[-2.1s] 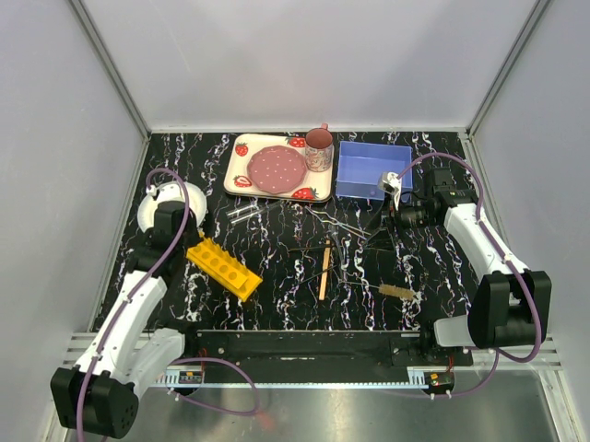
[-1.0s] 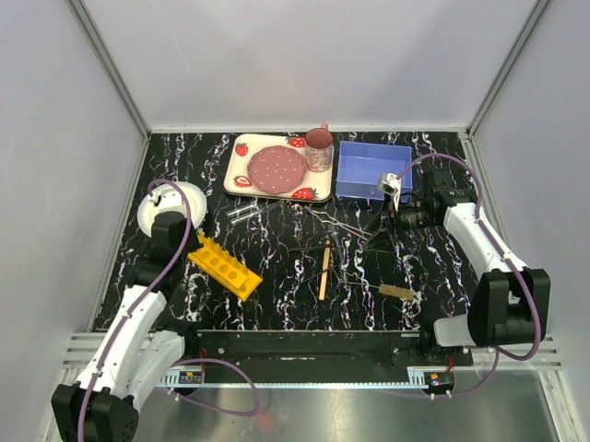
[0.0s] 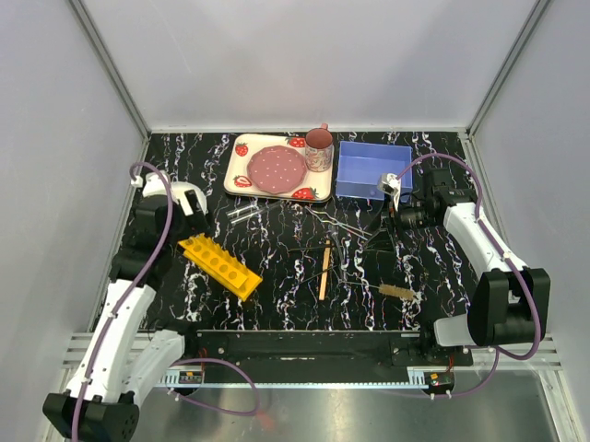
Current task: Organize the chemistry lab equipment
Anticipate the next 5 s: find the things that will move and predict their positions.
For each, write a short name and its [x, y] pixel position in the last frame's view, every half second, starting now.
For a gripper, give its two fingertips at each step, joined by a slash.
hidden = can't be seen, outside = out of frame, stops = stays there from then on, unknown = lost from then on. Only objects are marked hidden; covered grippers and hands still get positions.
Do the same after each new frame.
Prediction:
robot's left gripper: [167, 223]/[200, 214] [153, 226]/[179, 207] [167, 238]/[182, 224] [172, 234]/[179, 228] [174, 233]/[177, 230] [171, 232]/[174, 230] [172, 230]/[175, 228] stops

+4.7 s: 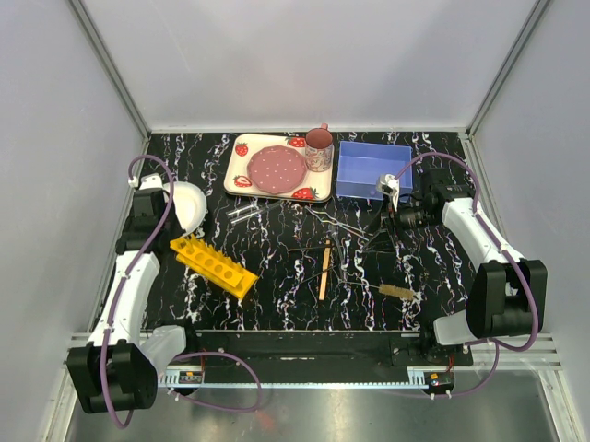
glass test tube: [337, 246] [337, 246] [337, 246] [337, 246] [337, 246] [337, 246] [337, 246] [337, 246] [338, 246] [342, 246] [350, 241]
robot's left gripper: [171, 228]/[174, 226] [170, 227]/[173, 226] [170, 228]/[174, 227] [160, 233]/[178, 228] [142, 221]/[175, 208] [161, 213]/[194, 205] [198, 215]/[225, 214] [209, 223]/[233, 223] [210, 225]/[235, 225] [212, 227]/[236, 227] [226, 226]/[246, 224]
robot's right gripper: [363, 248]/[366, 231] [363, 248]/[366, 231] [363, 248]/[366, 231] [363, 248]/[365, 231] [363, 249]/[366, 231] [360, 218]/[370, 203] [355, 212]/[373, 205] [338, 232]/[347, 230] [332, 236]/[341, 233] [339, 236]/[346, 234] [340, 233]/[344, 232]

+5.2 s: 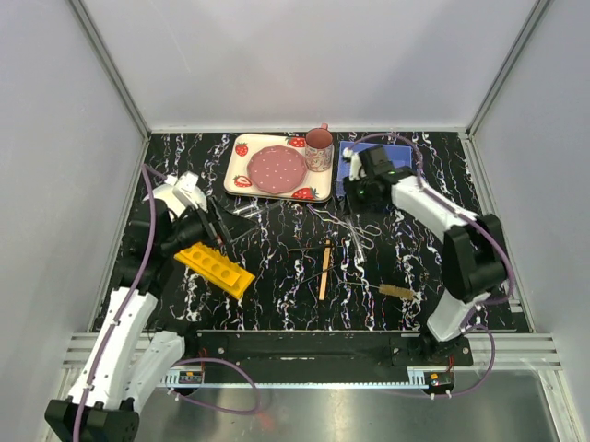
glass test tube: [355, 236] [356, 220] [356, 218] [351, 217] [333, 220] [325, 243] [328, 266] [326, 268] [321, 267] [311, 245] [305, 225]
robot's left gripper: [240, 225]/[257, 223] [306, 224]/[325, 222] [343, 218]/[361, 215] [359, 222]/[362, 221] [332, 219]/[335, 218] [327, 256]/[330, 256] [332, 271]/[334, 271] [333, 271]/[336, 270] [313, 244]/[325, 242] [261, 216]/[275, 218] [287, 219]/[298, 213]
robot's right gripper: [346, 214]/[349, 213] [357, 186]/[360, 187] [355, 190]/[358, 192] [355, 191]/[358, 193] [355, 212]/[366, 202] [358, 251]/[347, 215] [354, 271]/[339, 246] [347, 258]/[344, 253] [344, 267]/[341, 261] [330, 260]/[329, 254] [320, 251]/[321, 247]

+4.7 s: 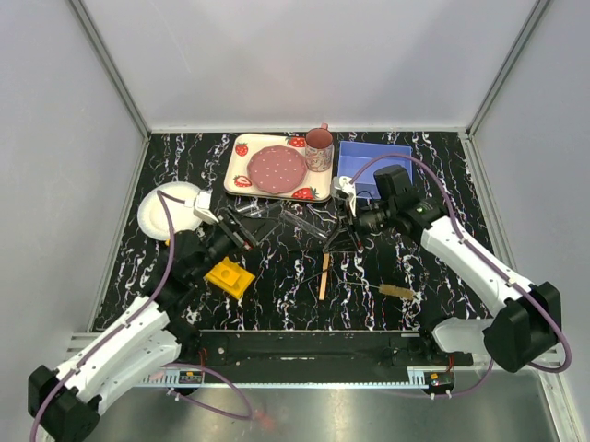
glass test tube: [306, 227] [303, 224] [302, 222] [301, 221] [277, 232] [233, 229] hidden hidden hidden hidden hidden
robot's left gripper: [267, 227]/[279, 220] [293, 213]/[304, 207] [294, 207]/[305, 203] [299, 210]/[302, 209] [274, 216]/[278, 215] [198, 210]/[204, 209] [177, 220]/[182, 219] [179, 219]/[184, 218] [182, 228]/[188, 227] [187, 236]/[192, 234] [185, 237]/[193, 234]
robot's right gripper: [323, 249]/[324, 245] [320, 250]/[320, 247] [320, 250]/[320, 246] [320, 250]/[320, 246] [332, 248]/[336, 229] [354, 241]/[362, 221] stops

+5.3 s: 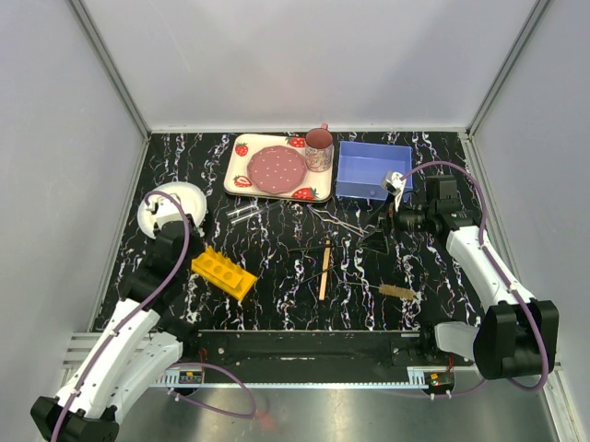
robot's left gripper: [183, 235]/[194, 232] [181, 233]/[193, 230] [185, 229]/[194, 228] [185, 232]/[191, 231] [186, 232]/[191, 231] [184, 236]/[195, 234] [166, 224]/[200, 217] [210, 192]/[243, 195] [237, 206]/[261, 213] [234, 201]/[248, 206] [234, 210]/[247, 215]

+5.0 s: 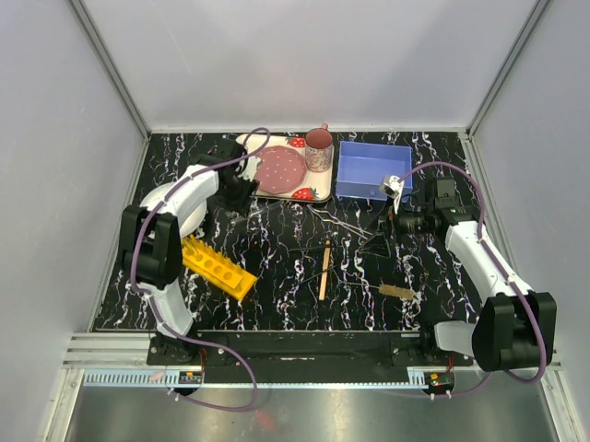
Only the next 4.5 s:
glass test tube: [255, 213] [255, 213] [255, 213] [255, 213] [255, 213] [260, 219] [264, 225] [267, 218] [289, 233] [311, 246]
robot's left gripper: [234, 211]/[247, 216] [232, 206]/[246, 211] [245, 206]/[258, 212] [249, 208]/[260, 214] [251, 211]/[262, 217] [252, 216]/[262, 221] [257, 231]/[262, 234] [259, 228]/[262, 229] [286, 243]/[288, 244] [307, 262]/[309, 262]
robot's right gripper: [359, 248]/[367, 227] [359, 248]/[367, 228] [360, 248]/[367, 228] [360, 249]/[367, 229] [360, 249]/[367, 229] [360, 249]/[367, 229] [360, 249]/[367, 229] [360, 251]/[367, 230] [364, 238]/[360, 204] [347, 253]/[330, 217]

